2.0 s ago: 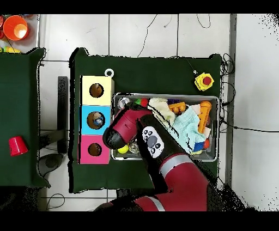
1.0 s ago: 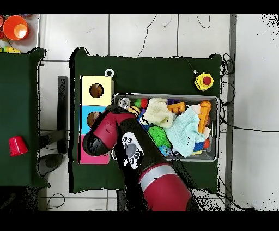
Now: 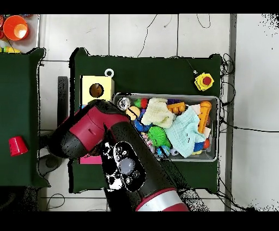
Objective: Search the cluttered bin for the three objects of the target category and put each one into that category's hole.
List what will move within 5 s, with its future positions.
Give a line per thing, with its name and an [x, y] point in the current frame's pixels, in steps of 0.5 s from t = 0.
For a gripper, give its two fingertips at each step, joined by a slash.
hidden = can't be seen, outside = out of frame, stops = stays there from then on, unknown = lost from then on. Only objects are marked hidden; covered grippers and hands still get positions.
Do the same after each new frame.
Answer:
robot gripper: [102, 123]/[112, 131] [95, 123]/[104, 131] [90, 123]/[99, 131] [90, 123]/[99, 131] [93, 123]/[102, 132] [97, 129]/[107, 137] [97, 138]/[107, 144] [96, 140]/[106, 147] [95, 140]/[105, 147] [91, 141]/[101, 148] [89, 139]/[99, 146]

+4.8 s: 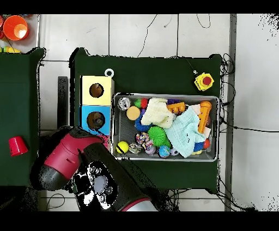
robot gripper: [89, 140]/[99, 147] [89, 137]/[99, 145] [91, 130]/[100, 139] [92, 124]/[101, 133] [91, 119]/[100, 127] [93, 117]/[102, 126] [97, 117]/[106, 125] [99, 117]/[107, 126] [95, 119]/[104, 127] [94, 119]/[104, 129] [92, 119]/[103, 131]

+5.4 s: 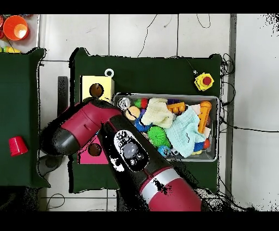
robot gripper: [90, 120]/[102, 132] [99, 121]/[111, 133] [117, 119]/[128, 131] [132, 117]/[142, 131] [137, 118]/[146, 132] [135, 119]/[143, 134] [131, 125]/[139, 139] [142, 124]/[147, 140] [156, 124]/[158, 141] [171, 125]/[168, 142] [184, 126]/[178, 142]

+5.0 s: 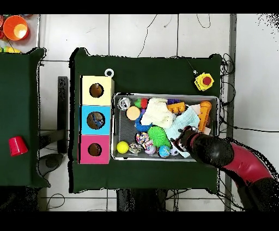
robot gripper: [184, 126]/[178, 142] [190, 124]/[184, 138] [191, 122]/[186, 137] [186, 125]/[182, 140] [182, 128]/[179, 142] [177, 129]/[175, 143] [176, 128]/[174, 142] [174, 128]/[173, 142] [171, 128]/[170, 143] [169, 128]/[168, 142] [172, 128]/[170, 142]

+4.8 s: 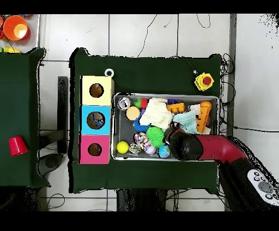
robot gripper: [171, 127]/[170, 142] [174, 128]/[171, 142] [179, 132]/[175, 146] [184, 137]/[177, 150] [182, 137]/[175, 150] [179, 136]/[172, 149] [177, 136]/[170, 149] [173, 135]/[166, 148] [168, 132]/[163, 141] [166, 131]/[163, 136] [166, 130]/[163, 135]

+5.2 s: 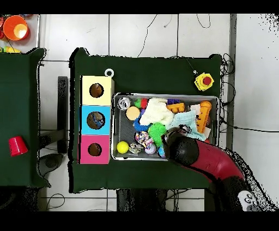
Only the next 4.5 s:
light blue cloth: [182, 130] [174, 128] [153, 139] [154, 144] [152, 137] [139, 125] [139, 119] [140, 112] [142, 110] [144, 112]
green spiky ball: [158, 133] [159, 137] hidden hidden hidden [160, 139] [146, 134] [126, 128] [128, 133] [128, 133]
robot gripper: [166, 129]/[163, 134] [160, 133]/[158, 137] [149, 142]/[146, 147] [146, 147]/[143, 152] [145, 140]/[143, 145] [144, 132]/[142, 137] [144, 126]/[142, 131] [147, 122]/[145, 126] [149, 122]/[147, 127] [151, 127]/[149, 131]

